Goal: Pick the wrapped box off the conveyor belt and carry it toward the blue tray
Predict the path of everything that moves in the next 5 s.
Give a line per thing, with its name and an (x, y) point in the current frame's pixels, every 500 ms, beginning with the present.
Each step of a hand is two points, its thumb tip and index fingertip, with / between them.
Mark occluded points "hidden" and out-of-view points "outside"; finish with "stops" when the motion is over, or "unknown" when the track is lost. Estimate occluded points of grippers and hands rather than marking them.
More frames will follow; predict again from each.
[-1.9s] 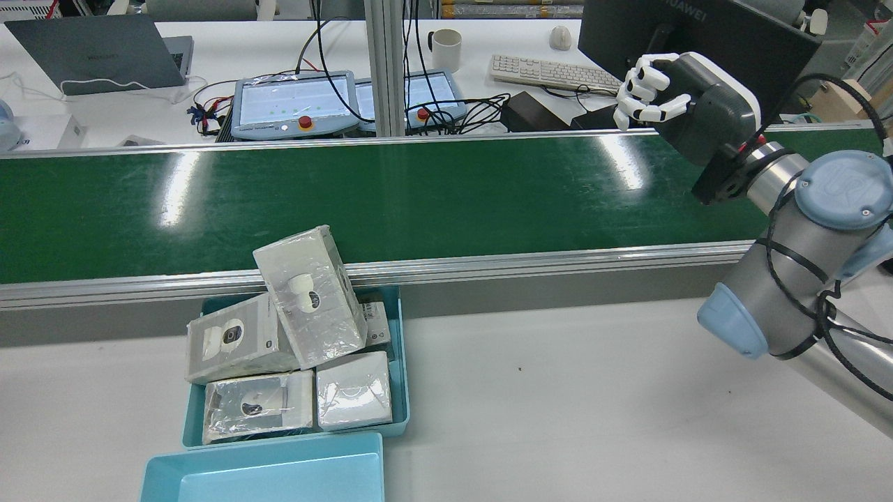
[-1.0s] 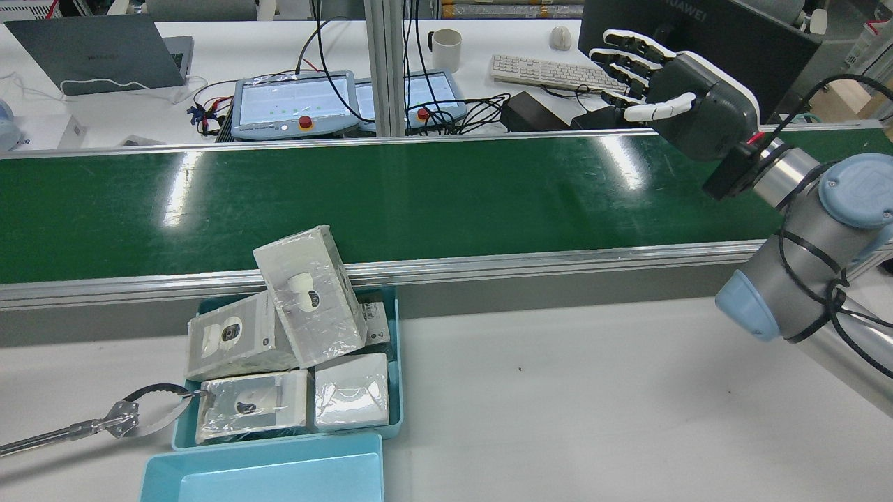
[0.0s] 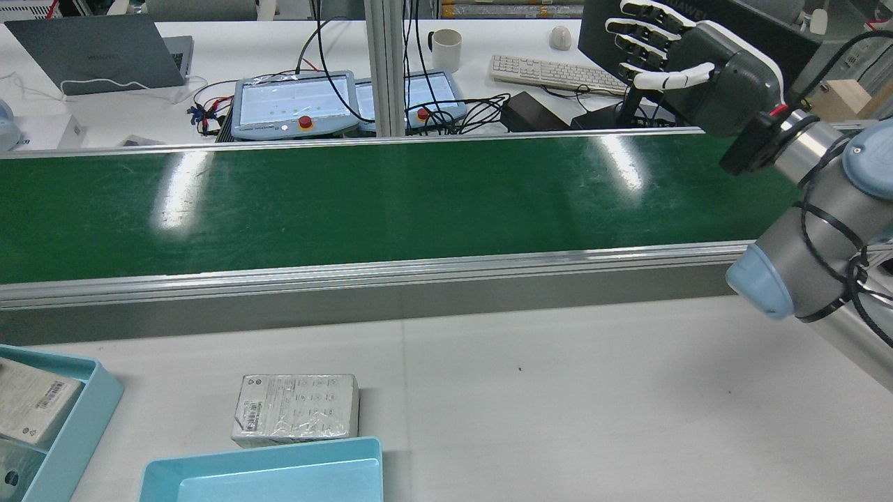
wrapped box with round pictures: hidden hidden hidden (2, 194) (7, 187) (13, 181) (25, 177) (37, 173) (50, 170) (69, 168) (88, 166)
shallow light blue tray: (261, 487) (261, 487) (261, 487) (261, 487) (261, 487) (265, 485) (297, 475) (328, 465) (355, 454) (348, 434) (341, 413)
wrapped box with barcode: (296, 411) (296, 411) (296, 411) (283, 414) (209, 428) (145, 441) stops
metal reacher claw tool: hidden hidden (133, 402) (168, 378) (108, 372) (63, 368) (109, 376) (155, 384) (193, 389) (175, 375) (156, 361)
five-fingered robot hand: (633, 81)/(622, 7) (686, 73)/(674, 0) (729, 44)/(711, 0) (731, 44)/(714, 1) (699, 51)/(678, 7) (661, 61)/(638, 16) (593, 85)/(576, 36) (525, 108)/(514, 57) (466, 130)/(461, 75) (479, 130)/(474, 69) (492, 131)/(488, 63)

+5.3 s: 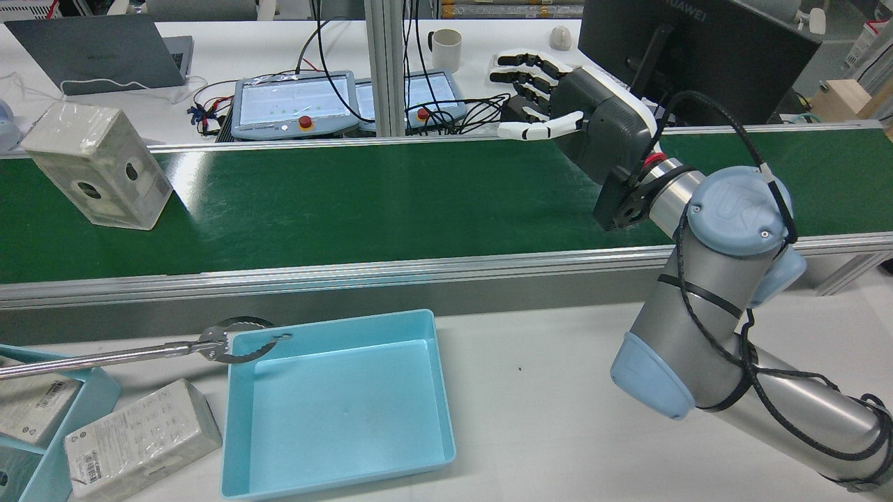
wrapped box with round pictures: (98, 165) (123, 165) (145, 164) (168, 163) (190, 162) (213, 161) (238, 160) (261, 159) (283, 158) (305, 158) (328, 157)
metal reacher claw tool: (147, 354) (151, 477) (197, 489) (122, 467) hidden hidden hidden hidden hidden hidden hidden
five-fingered robot hand: (498, 131)/(495, 60) (523, 137)/(511, 57) (522, 137)/(516, 70) (511, 141)/(507, 75) (501, 142)/(499, 79) (497, 140)/(496, 78) (494, 136)/(494, 74) (491, 138)/(491, 75) (489, 137)/(489, 75) (480, 144)/(480, 80) (475, 151)/(473, 87)

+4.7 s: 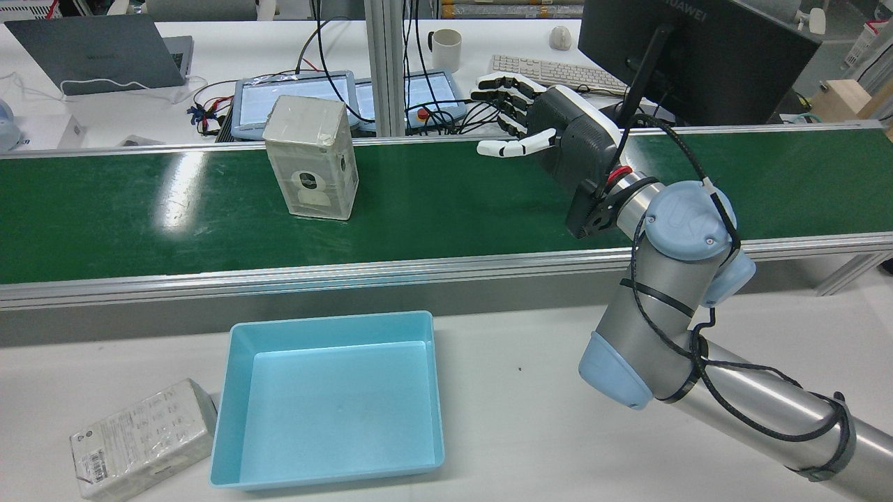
wrapped box with round pictures: (311, 158) (335, 156) (357, 156) (378, 155) (399, 153) (421, 153) (445, 152) (462, 151) (464, 145) (450, 151) (386, 233)
five-fingered robot hand: (477, 148)/(476, 84) (474, 152)/(472, 88) (469, 159)/(467, 95) (470, 164)/(467, 100) (470, 169)/(467, 106) (472, 173)/(467, 106) (464, 164)/(464, 103) (450, 163)/(461, 106) (457, 166)/(460, 95) (446, 174)/(451, 86) (376, 255)/(388, 158)

